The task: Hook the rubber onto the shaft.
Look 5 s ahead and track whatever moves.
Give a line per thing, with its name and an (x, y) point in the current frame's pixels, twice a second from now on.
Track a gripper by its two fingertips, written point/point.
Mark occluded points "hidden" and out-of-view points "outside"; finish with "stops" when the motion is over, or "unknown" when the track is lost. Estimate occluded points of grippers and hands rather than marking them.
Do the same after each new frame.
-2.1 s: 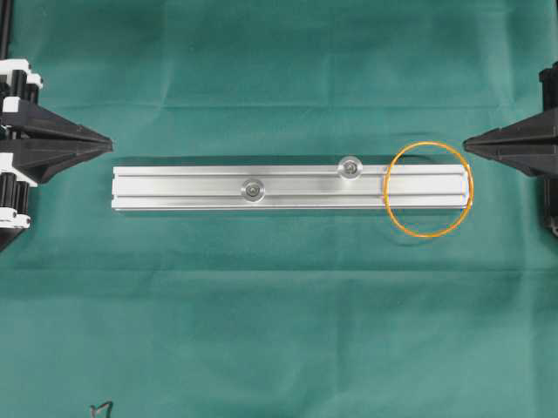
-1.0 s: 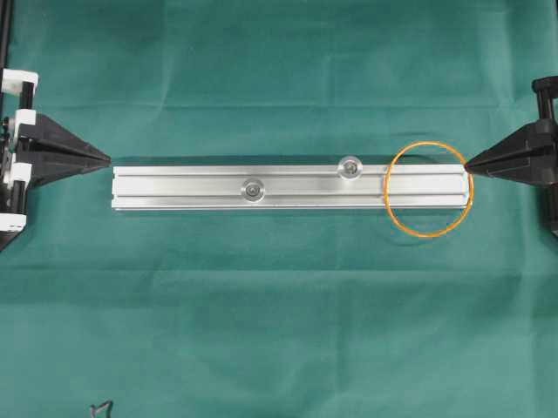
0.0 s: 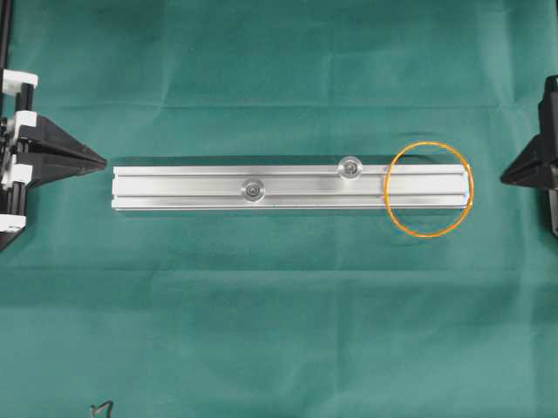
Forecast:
robot's right gripper: (500, 183)/(500, 182) (536, 184)/(536, 182) (534, 183)/(534, 181) (532, 208)/(536, 152) (530, 210)/(535, 148) (530, 210)/(535, 147) (502, 210)/(507, 147) (456, 211)/(461, 149) (442, 211)/(447, 149) stops

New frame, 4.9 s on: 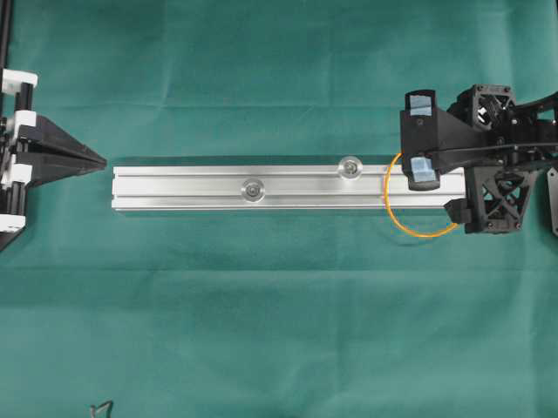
robot's right gripper: (442, 212)/(447, 150) (437, 227)/(441, 168) (432, 242)/(434, 185) (427, 256)/(427, 201) (421, 263)/(421, 208) (426, 266)/(425, 213) (425, 249)/(425, 229) (423, 241)/(423, 237) (421, 241)/(422, 237) (427, 233)/(427, 229) (433, 219)/(433, 215)

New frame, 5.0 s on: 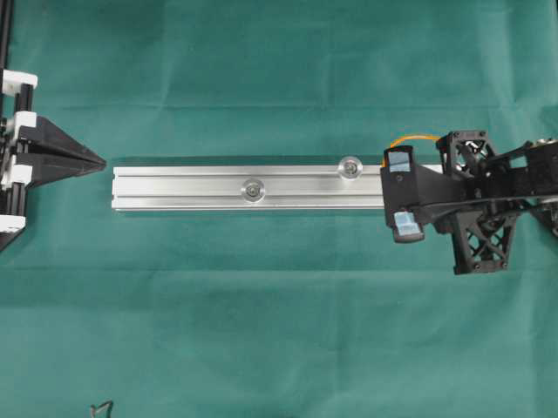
orange rubber ring: (425, 180) (420, 178) (415, 175) (389, 175) (361, 177) (352, 178) (351, 180) (349, 184) (348, 187) (348, 195) (350, 206)
robot's right gripper: (433, 219)/(433, 215) (440, 212)/(440, 208) (437, 212)/(437, 207) (399, 210)/(399, 205) (365, 213)/(365, 209) (361, 214)/(361, 210) (357, 219)/(357, 214) (357, 219)/(357, 215) (355, 220)/(355, 216) (354, 230)/(354, 226) (351, 247)/(351, 242)

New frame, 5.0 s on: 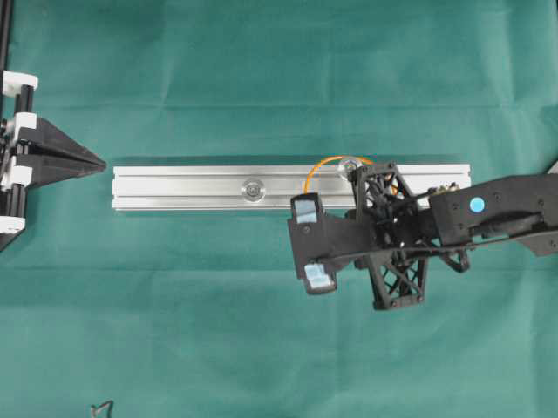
orange rubber ring: (350, 206) (351, 209) (352, 212) (352, 214) (349, 212) (348, 210) (337, 204) (322, 193) (314, 186) (306, 184) (303, 182)
robot's right gripper: (351, 247)/(351, 243) (353, 272)/(353, 268) (355, 275)/(354, 270) (350, 276)/(351, 272) (338, 271)/(341, 268) (336, 266)/(339, 264) (314, 252)/(317, 250) (283, 235)/(286, 233) (269, 221)/(273, 219) (251, 216)/(254, 214) (240, 210)/(243, 208)

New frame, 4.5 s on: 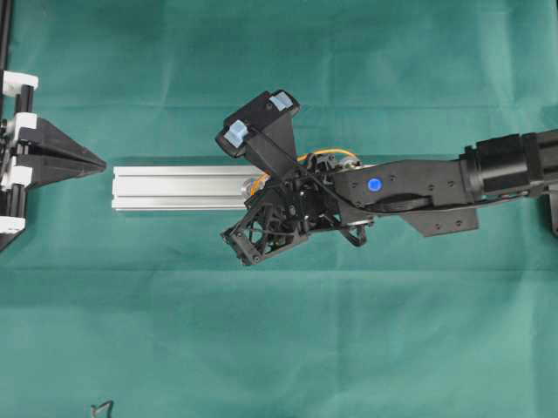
robot's right gripper: (251, 217)/(254, 215) (240, 210)/(243, 208) (233, 202)/(236, 200) (230, 202)/(233, 200) (227, 201)/(230, 199) (226, 202)/(229, 201) (228, 208)/(231, 206) (238, 215)/(241, 213) (252, 214)/(256, 212) (261, 216)/(264, 214) (267, 216)/(270, 214)

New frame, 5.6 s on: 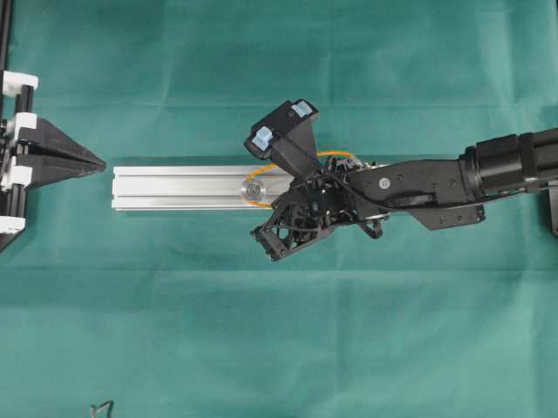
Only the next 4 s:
robot's right gripper: (277, 215)/(280, 213) (278, 215)/(281, 213) (257, 228)/(300, 201) (257, 225)/(299, 199) (258, 213)/(301, 185) (276, 198)/(322, 169) (279, 198)/(320, 162) (289, 200)/(312, 145) (294, 198)/(314, 143)

